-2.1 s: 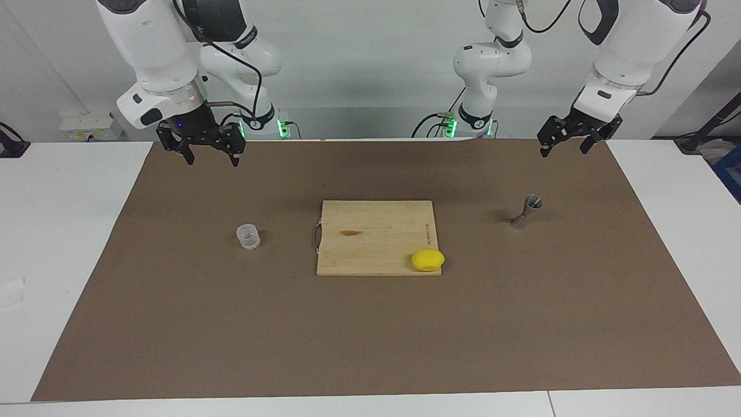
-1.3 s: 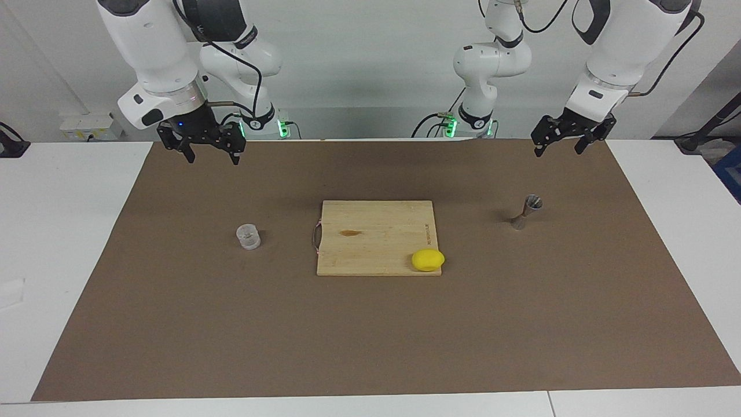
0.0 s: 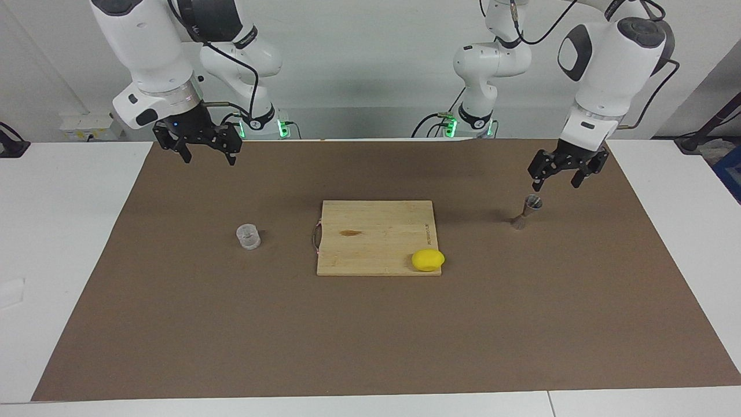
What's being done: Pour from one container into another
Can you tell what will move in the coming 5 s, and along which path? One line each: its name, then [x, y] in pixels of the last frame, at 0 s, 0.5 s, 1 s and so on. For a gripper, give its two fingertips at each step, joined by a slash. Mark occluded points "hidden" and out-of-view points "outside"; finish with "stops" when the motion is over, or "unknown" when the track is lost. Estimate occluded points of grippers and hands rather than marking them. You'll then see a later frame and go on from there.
robot's left gripper: [539, 188]/[575, 185] [529, 231]/[559, 223] [524, 231]/[552, 222] [509, 216]/[536, 208] [531, 198]/[555, 207] [562, 190]/[577, 219] [565, 183]/[573, 214] [547, 186]/[553, 214] [538, 187]/[544, 216] [527, 188]/[531, 217] [525, 190]/[529, 217]

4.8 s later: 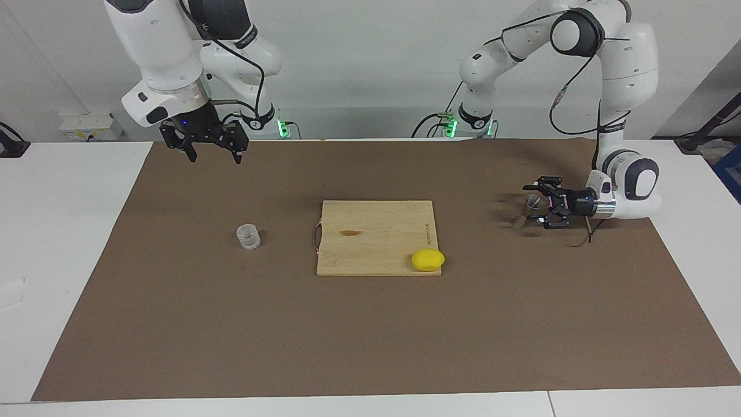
metal jigger: [528, 212] [528, 212] [528, 212] [527, 212] [520, 210] [511, 209] [479, 210] [447, 213] [405, 217] [374, 221] [355, 222]
robot's left gripper: [525, 190]/[529, 217] [525, 189]/[529, 215] [523, 192]/[526, 212] [521, 197]/[523, 208] [518, 200]/[519, 208] [503, 194]/[503, 202] [471, 197]/[470, 205] [437, 206]/[436, 214] [390, 204]/[389, 213] [356, 215]/[357, 223] [335, 209]/[336, 216]

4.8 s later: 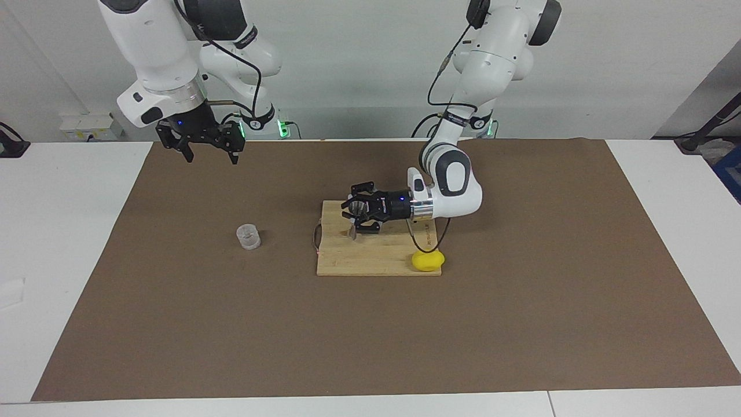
small clear cup: [248, 236] [248, 236] [248, 236] [248, 236] [248, 236] [248, 236] [248, 236] [248, 236] [248, 236] [250, 235] [278, 232]
robot's left gripper: [339, 209]/[340, 217] [334, 213]/[335, 220] [336, 212]/[339, 228] [352, 204]/[360, 234] [384, 193]/[392, 224] [439, 189]/[444, 218] [498, 186]/[502, 213] [554, 184]/[558, 211] [593, 156]/[607, 187] [594, 156]/[627, 178] [583, 174]/[621, 176]
robot's right gripper: [193, 159]/[234, 161] [194, 164]/[234, 167] [203, 161]/[239, 171] [216, 166]/[234, 185] [220, 192]/[226, 219] [220, 211]/[222, 240] [217, 223]/[220, 250] [235, 228]/[237, 255] [245, 226]/[248, 250] [249, 230]/[251, 244] [279, 227]/[280, 242]

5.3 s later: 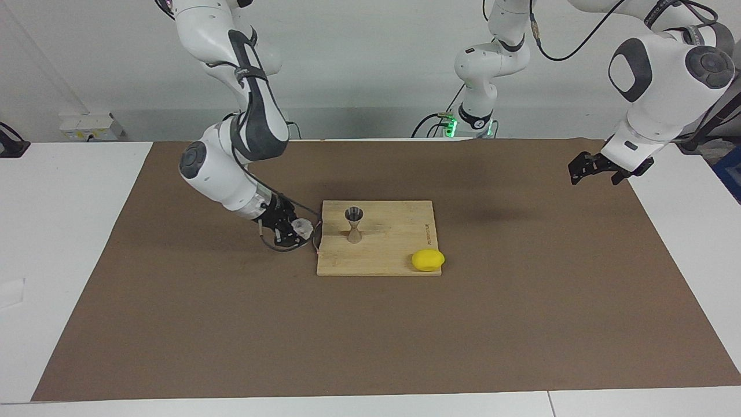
small clear cup: [300, 231] [316, 225] [321, 211] [324, 209] [326, 209] [328, 209] [329, 209] [331, 209] [333, 209] [336, 209] [323, 212]
robot's left gripper: [576, 181]/[614, 181] [573, 182]/[609, 182] [569, 192]/[605, 193] [563, 179]/[598, 179] [555, 172]/[590, 173] [552, 167]/[586, 167] [553, 168]/[587, 168] [555, 174]/[589, 175] [563, 187]/[597, 185] stops
robot's right gripper: [301, 226]/[302, 242] [315, 221]/[316, 236] [324, 203]/[328, 217] [325, 203]/[331, 216] [326, 203]/[333, 215] [329, 204]/[338, 216] [328, 205]/[338, 216] [331, 207]/[342, 217] stops

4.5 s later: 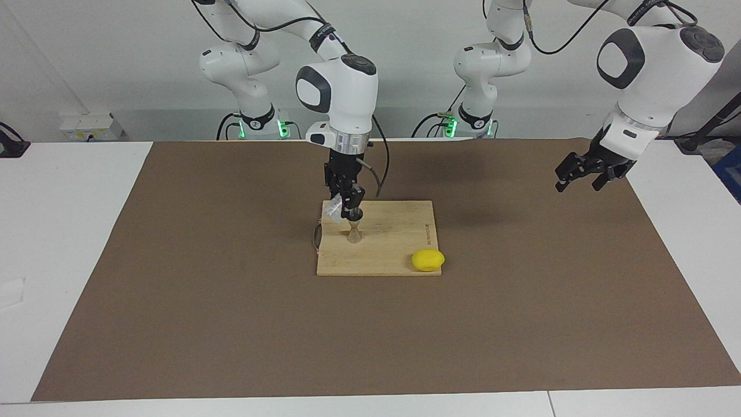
small clear cup: [336, 209] [323, 212] [311, 216] [276, 228] [255, 233] [250, 235] stops
robot's right gripper: [335, 205]/[344, 216] [336, 204]/[342, 216] [313, 210]/[317, 224] [273, 224]/[275, 239] [254, 227]/[256, 241] [251, 227]/[254, 243] [231, 218]/[234, 243] [213, 201]/[231, 218] [228, 199]/[257, 207] [222, 195]/[256, 200] [203, 187]/[242, 191]

